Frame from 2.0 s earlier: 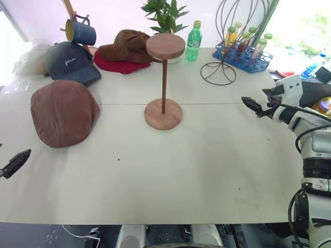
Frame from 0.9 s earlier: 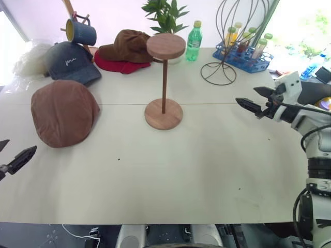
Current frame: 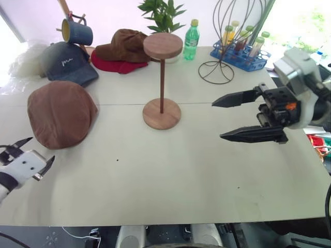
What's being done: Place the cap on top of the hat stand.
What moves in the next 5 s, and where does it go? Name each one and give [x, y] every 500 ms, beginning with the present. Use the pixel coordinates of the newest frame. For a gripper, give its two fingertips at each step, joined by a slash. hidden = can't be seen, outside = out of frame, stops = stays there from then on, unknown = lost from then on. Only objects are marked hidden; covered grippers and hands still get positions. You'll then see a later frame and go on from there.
brown flat cap: [64, 114] [68, 111] [63, 100] [56, 87] [92, 19] [158, 30] [162, 55] [162, 63] [162, 63] [158, 63] [155, 63]
left gripper: [33, 137]/[55, 156] [59, 120]/[70, 139] [53, 106]/[59, 119] [43, 92]/[45, 98] [70, 18]/[73, 20] [131, 29]/[131, 32] [143, 61]/[141, 65] [136, 49]/[144, 85] [97, 66]/[120, 101] [71, 73]/[87, 96] [70, 63]/[80, 85]
right gripper: [212, 105]/[220, 136] [208, 102]/[212, 132] [208, 99]/[210, 129] [208, 95]/[209, 124] [222, 84]/[221, 112] [255, 53]/[246, 78] [265, 42]/[253, 64] [248, 56]/[234, 80] [231, 78]/[216, 107] [202, 69]/[187, 101] [170, 64]/[157, 94]

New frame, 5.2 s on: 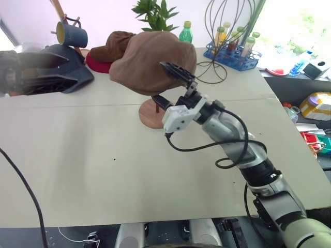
brown flat cap: [154, 63] [160, 60] [161, 56] [162, 52] [158, 58] [152, 65] [154, 65] [152, 65] [149, 65] [150, 64] [152, 64]
left gripper: [69, 60]/[78, 81] [76, 63]/[83, 84] [78, 65]/[86, 86] [79, 66]/[86, 87] [80, 63]/[87, 84] [81, 61]/[89, 82] [87, 60]/[94, 81] [84, 60]/[92, 81] [81, 60]/[89, 81] [82, 59]/[90, 80] [82, 62]/[90, 82]
right gripper: [160, 63]/[147, 92] [159, 72]/[157, 84] [167, 64]/[167, 73] [176, 54]/[177, 64] [178, 68]/[175, 82] [179, 82]/[172, 99] [166, 77]/[163, 91] [162, 77]/[164, 84] [164, 73]/[166, 81] [162, 76]/[161, 87] [180, 78]/[172, 97]

